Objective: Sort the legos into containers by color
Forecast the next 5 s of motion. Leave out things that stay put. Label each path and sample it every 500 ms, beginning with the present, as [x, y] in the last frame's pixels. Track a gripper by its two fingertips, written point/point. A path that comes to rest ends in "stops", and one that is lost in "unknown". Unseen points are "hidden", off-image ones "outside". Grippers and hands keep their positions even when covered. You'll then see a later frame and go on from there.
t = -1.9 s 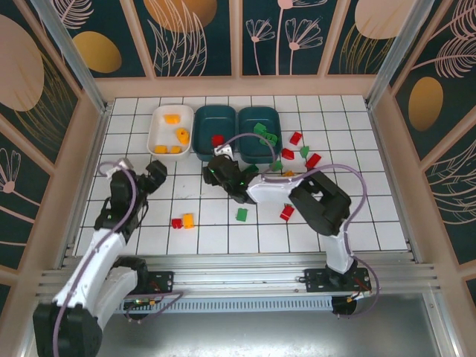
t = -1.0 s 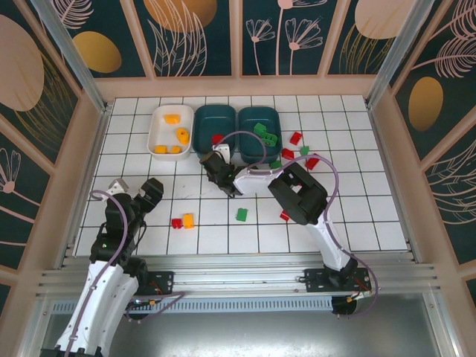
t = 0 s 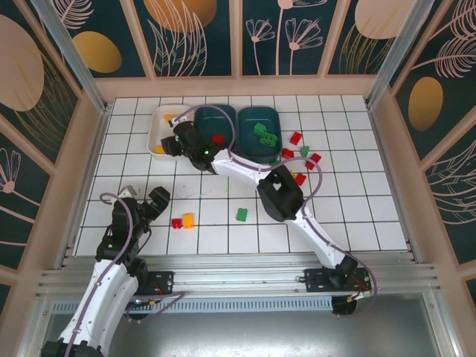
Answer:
small red lego brick: [176, 223] [176, 223] [176, 223] hidden hidden hidden hidden hidden [224, 137] stops
robot's left gripper: [149, 207]/[164, 191] [156, 205]/[171, 193] [165, 218]/[177, 211] [168, 226]/[180, 219] [169, 228]/[180, 222] [173, 218]/[177, 217] [203, 148]/[208, 147] [207, 133]/[225, 129] [188, 163]/[209, 159] [184, 220]/[202, 217] [189, 218]/[195, 217]
robot's right gripper: [167, 140]/[178, 136] [182, 148]/[198, 142] [224, 164]/[241, 160] [237, 163]/[253, 161] [243, 165]/[259, 163] [248, 166]/[264, 164] [260, 167]/[276, 166] [275, 177]/[292, 177] [267, 164]/[285, 163] [270, 170]/[287, 170] [270, 171]/[288, 171]

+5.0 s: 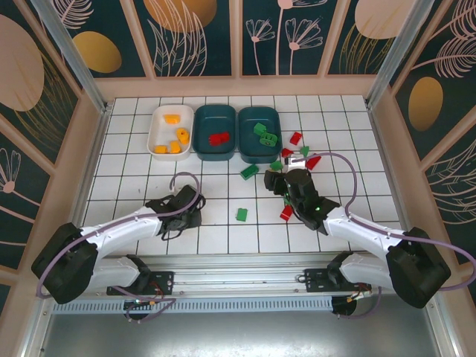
square green lego brick: [242, 214] [242, 214] [242, 214] [242, 214] [242, 214] hidden hidden hidden [260, 143] hidden hidden
robot's left gripper: [189, 218]/[194, 217] [192, 177]/[197, 177] [176, 141]/[181, 139] [160, 132]/[181, 120] [159, 201]/[175, 188] [157, 196]/[172, 183] [156, 196]/[171, 184] [170, 207]/[181, 195] [171, 207]/[182, 196] [172, 205]/[182, 192] [172, 201]/[182, 189]
robot's right gripper: [270, 171]/[288, 171] [270, 171]/[287, 171] [268, 171]/[285, 171] [263, 177]/[279, 176] [236, 204]/[252, 203] [235, 209]/[246, 209] [235, 207]/[243, 206] [259, 137]/[266, 137] [257, 124]/[272, 125] [245, 161]/[266, 164] [244, 168]/[265, 173]

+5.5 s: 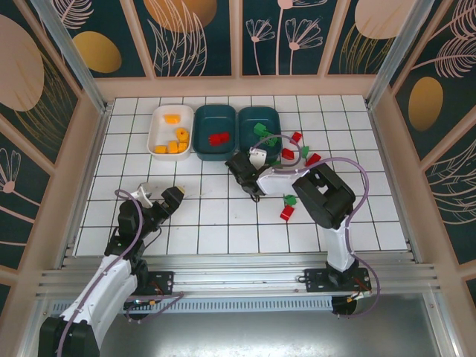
red lego brick: [286, 213] [286, 213] [286, 213] [286, 213] [286, 213] [286, 214] [285, 216] hidden hidden [219, 150] [219, 150]
robot's left gripper: [172, 201]/[182, 190] [172, 202]/[182, 190] [183, 200]/[196, 188] [208, 196]/[222, 187] [199, 190]/[213, 182] [183, 195]/[197, 185] [182, 198]/[197, 187] [169, 199]/[186, 186] [173, 200]/[191, 187] [181, 198]/[198, 187] [217, 200]/[231, 194]
robot's right gripper: [246, 170]/[259, 173] [257, 177]/[264, 179] [267, 164]/[275, 165] [259, 131]/[274, 133] [278, 173]/[296, 179] [282, 205]/[301, 211] [276, 204]/[282, 205] [237, 160]/[244, 160] [222, 128]/[229, 128] [235, 137]/[250, 136] [279, 187]/[298, 189]

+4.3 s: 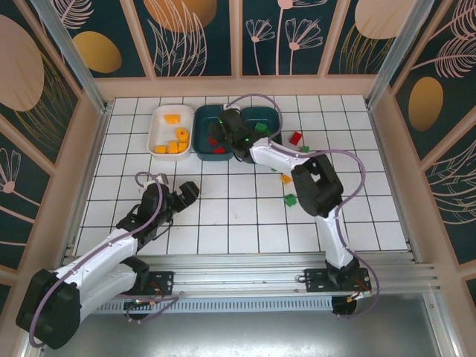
small green lego brick: [290, 199] [290, 199] [290, 199] hidden hidden hidden [248, 147] stops
robot's left gripper: [177, 199]/[194, 187] [199, 198]/[214, 189] [224, 196]/[237, 190] [222, 194]/[236, 189] [200, 190]/[218, 180] [177, 201]/[193, 187] [181, 205]/[199, 192] [205, 195]/[223, 187] [204, 189]/[221, 182] [202, 190]/[219, 183] [209, 195]/[226, 188]
robot's right gripper: [216, 127]/[231, 127] [271, 171]/[289, 173] [281, 192]/[297, 193] [284, 196]/[290, 196] [273, 166]/[280, 166] [257, 132]/[263, 132] [262, 136]/[275, 136] [271, 168]/[286, 166] [268, 167]/[282, 164] [272, 169]/[280, 168] [268, 147]/[276, 146]

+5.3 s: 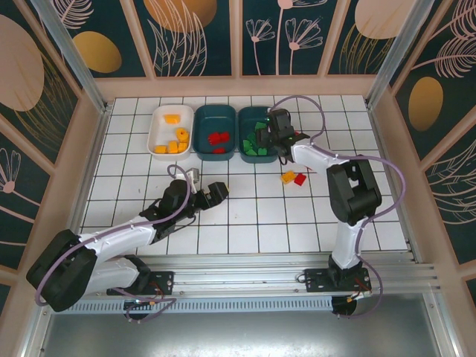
small green lego brick: [263, 150] [271, 138] [271, 138] [271, 138] [271, 139] [271, 139] [271, 139] [271, 139] hidden hidden hidden
red lego brick: [296, 138] [296, 138] [296, 138] [296, 138] hidden hidden hidden hidden hidden [220, 140] [224, 146]
robot's left gripper: [210, 195]/[227, 188] [215, 191]/[231, 184] [216, 193]/[233, 186] [216, 190]/[233, 183] [192, 186]/[212, 176] [189, 191]/[208, 181] [196, 195]/[215, 185] [181, 183]/[201, 173] [173, 196]/[191, 182] [179, 197]/[196, 184] [199, 198]/[214, 188]
robot's right gripper: [262, 135]/[277, 134] [301, 147]/[316, 149] [300, 150]/[312, 151] [300, 147]/[306, 147] [265, 126]/[277, 125] [291, 130]/[306, 133] [293, 134]/[306, 138] [297, 140]/[302, 142] [237, 119]/[244, 120] [217, 124]/[231, 123] [272, 164]/[290, 166]

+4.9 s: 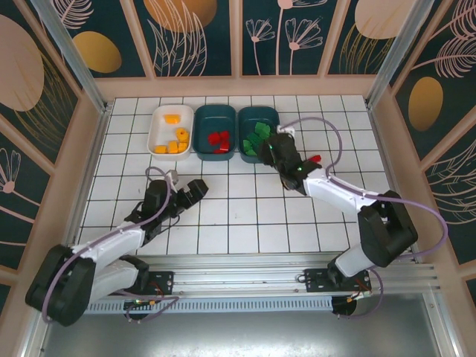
yellow lego brick: hidden hidden hidden hidden hidden [185, 144] [172, 149] stops
robot's left gripper: [192, 196]/[206, 185] [215, 189]/[230, 182] [210, 187]/[226, 180] [205, 189]/[222, 181] [175, 185]/[192, 172] [154, 194]/[168, 176] [159, 192]/[173, 176] [189, 192]/[203, 181] [202, 184]/[216, 174] [201, 183]/[215, 174] [191, 183]/[208, 173]
robot's right gripper: [264, 147]/[281, 148] [279, 177]/[295, 179] [267, 172]/[283, 172] [268, 173]/[282, 175] [249, 168]/[255, 168] [182, 145]/[188, 143] [173, 139]/[188, 134] [274, 145]/[290, 144] [306, 161]/[323, 167] [310, 155]/[321, 164] [302, 147]/[304, 148]

